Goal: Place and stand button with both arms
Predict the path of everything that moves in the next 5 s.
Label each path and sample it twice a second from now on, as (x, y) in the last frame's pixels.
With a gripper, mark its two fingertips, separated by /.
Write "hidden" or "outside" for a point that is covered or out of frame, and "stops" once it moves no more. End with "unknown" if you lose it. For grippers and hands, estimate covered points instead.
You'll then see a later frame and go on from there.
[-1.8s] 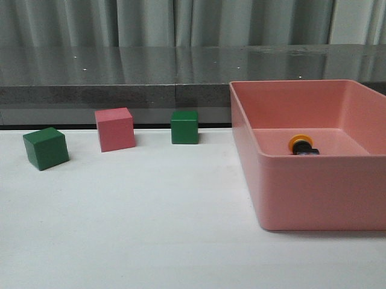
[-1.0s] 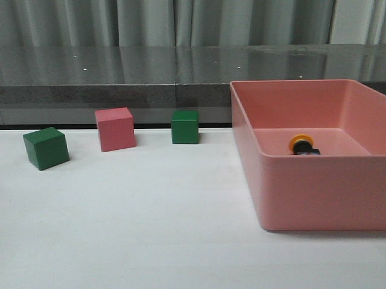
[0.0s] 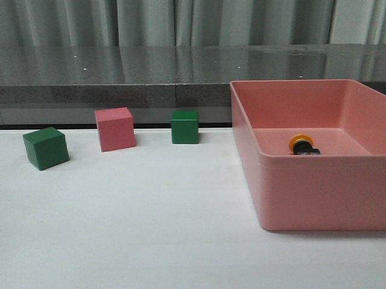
yellow-capped push button: (305, 150) (305, 150) (305, 150) (304, 138) (188, 44) (108, 164) (111, 195) (112, 200) stops
robot's right gripper: outside (314, 69)/(354, 69) (295, 155)/(331, 154) (299, 149)/(323, 149) (196, 55)/(209, 50) (121, 174)/(124, 159) (125, 191)/(129, 171) (119, 124)/(120, 123) outside outside outside

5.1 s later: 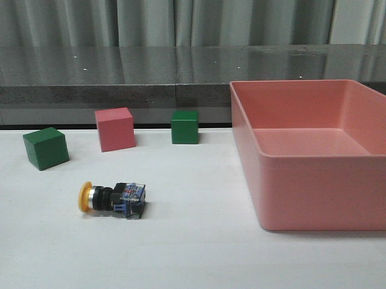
robot's left gripper: outside outside outside outside (36, 95)/(69, 114) (75, 145)/(93, 175) (90, 107)/(92, 123) (77, 79)/(85, 86) (95, 146)/(95, 161) (102, 175)/(91, 201) (119, 206)/(107, 237)

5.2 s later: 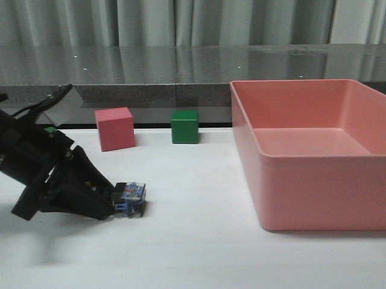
yellow-capped push button: (112, 199) (106, 151) (95, 143) (94, 160) (88, 172) stops
robot's left gripper: (118, 208)/(112, 227) (111, 164)/(106, 176) (86, 136)/(75, 149) (91, 146)/(77, 159) (85, 159)/(71, 172) (94, 151)/(70, 178) (47, 101)/(36, 123) outside outside outside outside

